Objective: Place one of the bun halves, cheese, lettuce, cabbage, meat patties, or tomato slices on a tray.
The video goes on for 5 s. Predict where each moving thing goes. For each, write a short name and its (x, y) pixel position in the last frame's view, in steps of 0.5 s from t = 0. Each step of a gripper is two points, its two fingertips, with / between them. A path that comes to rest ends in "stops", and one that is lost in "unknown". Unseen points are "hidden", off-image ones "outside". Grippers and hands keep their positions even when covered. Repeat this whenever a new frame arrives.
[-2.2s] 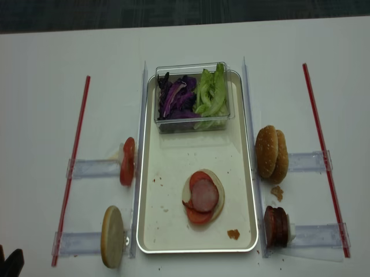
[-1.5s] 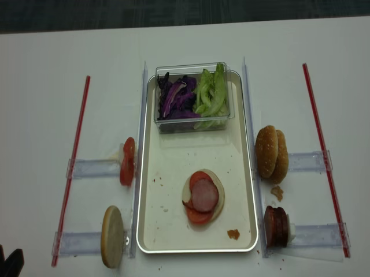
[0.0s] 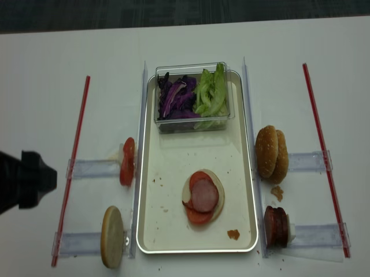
black robot gripper: (18, 184)/(55, 180) (31, 105)/(72, 102) (53, 59)/(89, 57) (67, 59)/(100, 58) (94, 56)/(127, 59) (144, 69)/(174, 78) (159, 77)/(187, 84) (161, 91)/(187, 97) (163, 103)/(186, 108) (167, 104)/(182, 107) (172, 101)/(177, 102)

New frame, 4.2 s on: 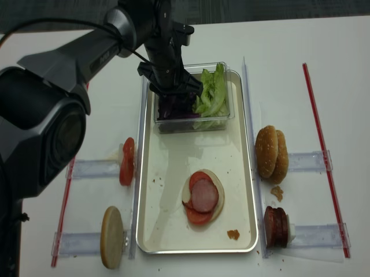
purple cabbage strip: (172, 100) (173, 100) (173, 92) (174, 81) (175, 70) (176, 66) (175, 93) (173, 119) (180, 144) (191, 170) (200, 187)
black robot gripper: (165, 104)/(185, 108) (170, 103)/(179, 105) (173, 94)/(178, 95) (175, 82)/(179, 83) (177, 71)/(181, 73) (178, 68)/(182, 70) (177, 95)/(181, 97) (175, 122)/(179, 124) (182, 148)/(186, 150) (194, 172)/(198, 174) (202, 190)/(207, 191)

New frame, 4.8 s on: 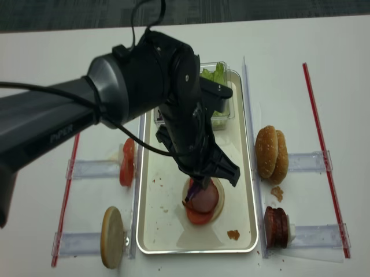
purple cabbage strip: (198, 185) (203, 191) (205, 194) (204, 195) (204, 196) (204, 198) stops
black robot gripper: (201, 187)/(205, 189) (205, 194)/(209, 196) (207, 198)/(211, 200) (206, 198)/(210, 200) (206, 199)/(210, 201) (205, 200)/(210, 202) (204, 201)/(209, 202) (197, 199)/(210, 203) (189, 188)/(216, 200) (193, 169)/(221, 185) (196, 152)/(224, 170)

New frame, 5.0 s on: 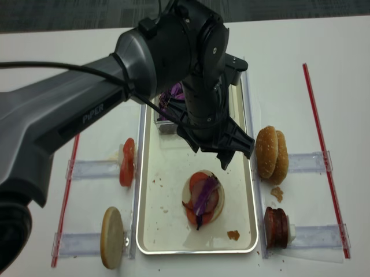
black robot gripper: (196, 152)/(224, 170) (169, 122)/(199, 131) (123, 88)/(153, 91) (95, 88)/(126, 89) (67, 88)/(99, 87) (40, 97)/(74, 95) (13, 151)/(52, 145) (3, 207)/(41, 201) (2, 227)/(41, 228) (1, 239)/(39, 241) (0, 250)/(33, 247)

